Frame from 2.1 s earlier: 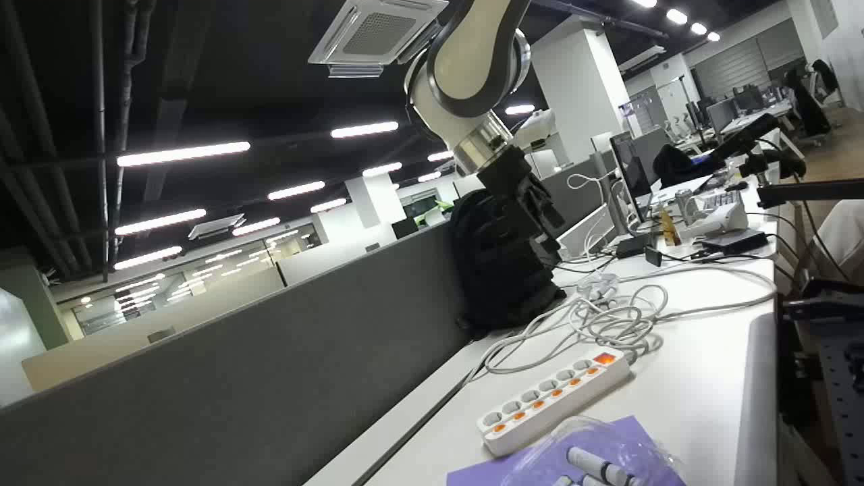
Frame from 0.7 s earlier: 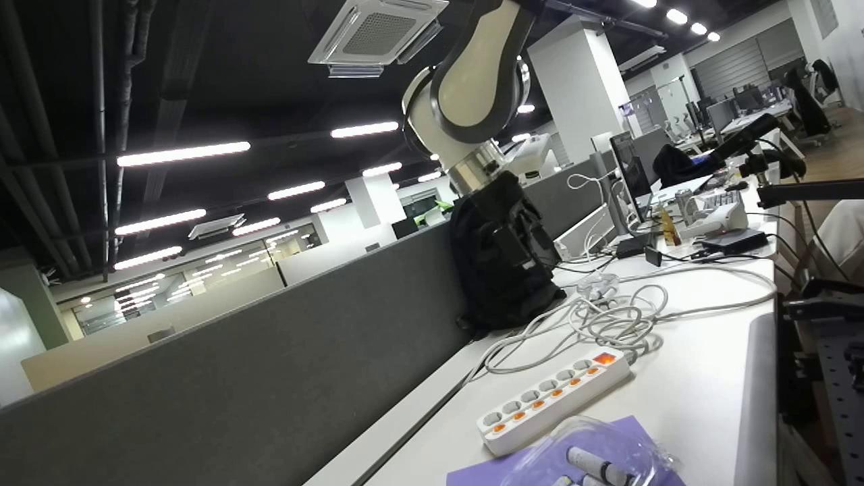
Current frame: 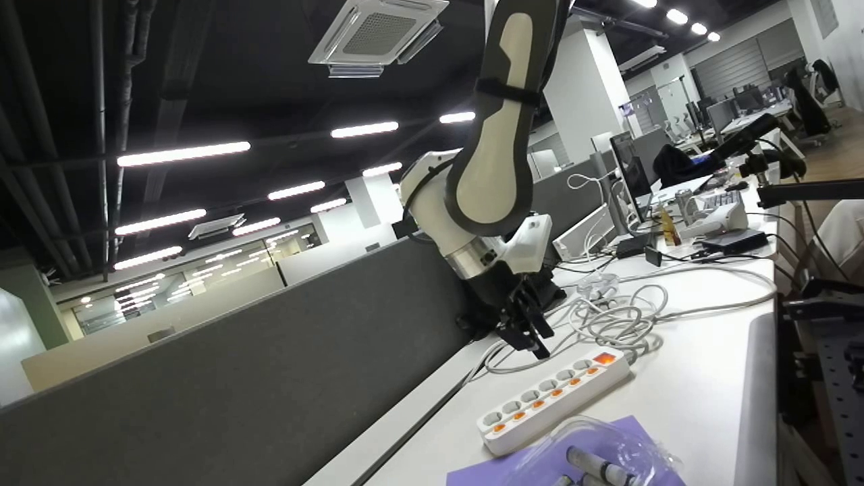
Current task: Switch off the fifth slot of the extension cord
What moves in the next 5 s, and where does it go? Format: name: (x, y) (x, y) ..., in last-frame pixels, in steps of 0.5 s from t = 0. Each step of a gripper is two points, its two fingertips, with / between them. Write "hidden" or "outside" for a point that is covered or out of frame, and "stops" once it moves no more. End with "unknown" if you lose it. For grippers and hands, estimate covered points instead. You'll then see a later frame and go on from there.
gripper: (546, 335)/(542, 355) (540, 361)/(540, 362) (537, 367)/(537, 367) (537, 377)/(536, 377) (539, 390)/(539, 390) (529, 400)/(529, 401) (523, 404)/(523, 404) (518, 413)/(517, 413) (519, 413)/(518, 414) (538, 414)/(537, 414) (548, 434)/(548, 435)

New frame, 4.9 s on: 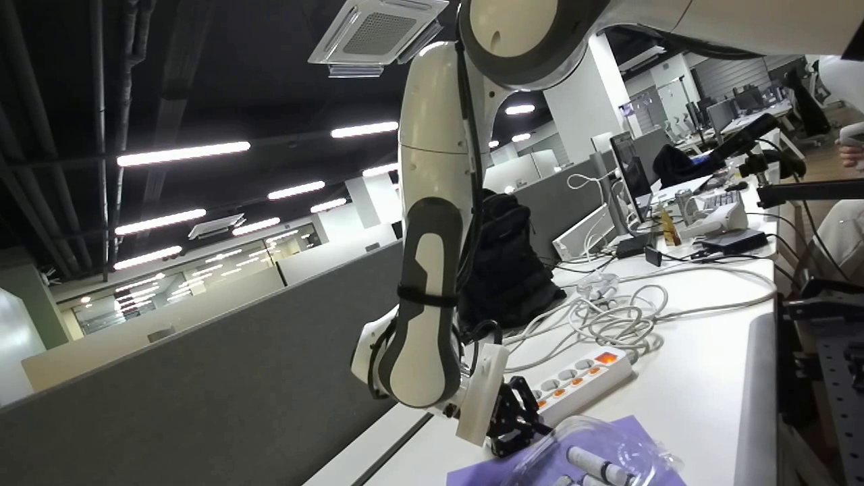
gripper: (550, 433)/(550, 434) (519, 418)/(518, 418) (478, 372)/(478, 372) (484, 370)/(483, 370) (483, 375)/(482, 375) (501, 385)/(501, 386) (513, 397)/(513, 398) (519, 410)/(519, 411) stops

